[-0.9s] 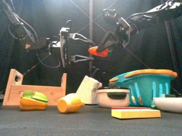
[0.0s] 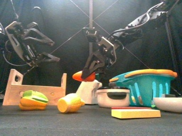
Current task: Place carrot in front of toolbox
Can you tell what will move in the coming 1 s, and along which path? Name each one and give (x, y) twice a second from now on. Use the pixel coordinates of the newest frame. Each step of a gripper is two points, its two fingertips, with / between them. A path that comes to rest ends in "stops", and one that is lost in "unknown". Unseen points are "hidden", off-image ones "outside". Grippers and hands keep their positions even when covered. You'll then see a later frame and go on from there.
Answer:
orange toy carrot: (85, 76) (78, 94) (80, 102)
left gripper: (54, 43)/(59, 60) (43, 39)/(55, 55) (44, 39)/(55, 56)
right gripper: (83, 78)/(85, 76) (76, 96)/(79, 93) (72, 99)/(80, 99)

